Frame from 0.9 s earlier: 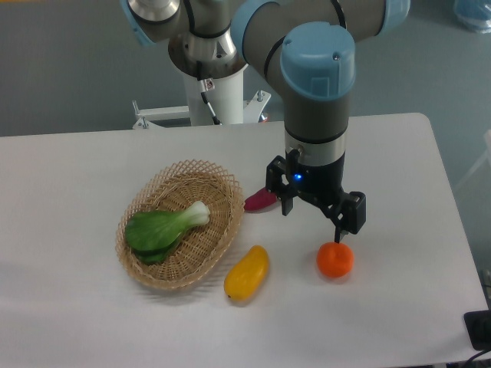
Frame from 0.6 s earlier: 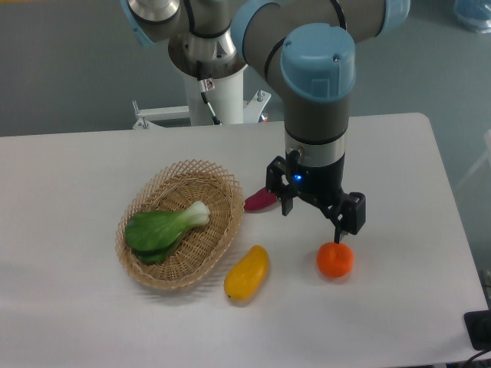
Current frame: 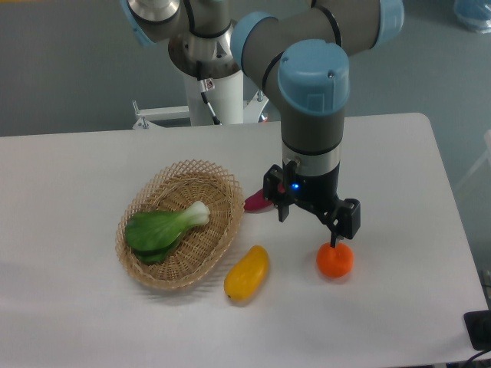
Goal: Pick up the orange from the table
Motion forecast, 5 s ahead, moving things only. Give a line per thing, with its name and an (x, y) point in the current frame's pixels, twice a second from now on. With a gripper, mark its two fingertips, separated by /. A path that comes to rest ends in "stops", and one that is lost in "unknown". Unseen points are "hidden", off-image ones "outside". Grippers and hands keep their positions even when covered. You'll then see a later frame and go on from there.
gripper: (332, 241)/(285, 218) (328, 263)/(281, 243) (336, 274)/(295, 249) (365, 265)/(332, 234) (350, 260)/(319, 231) (354, 269)/(321, 243) (356, 272)/(322, 246) (353, 266)/(320, 242) (355, 270)/(321, 246) (354, 270)/(320, 247) (349, 268)/(325, 250)

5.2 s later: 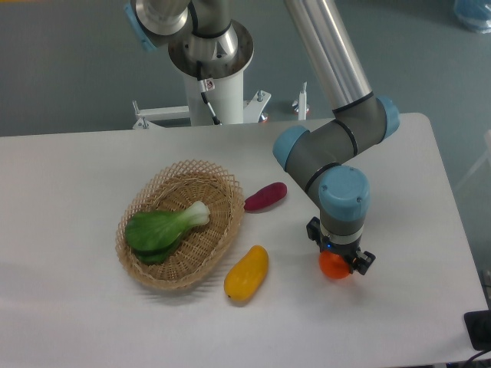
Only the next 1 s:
orange: (337, 261) (339, 265) (329, 232)
gripper: (350, 268)/(325, 251) (354, 272)/(326, 255) (345, 240)/(315, 220)

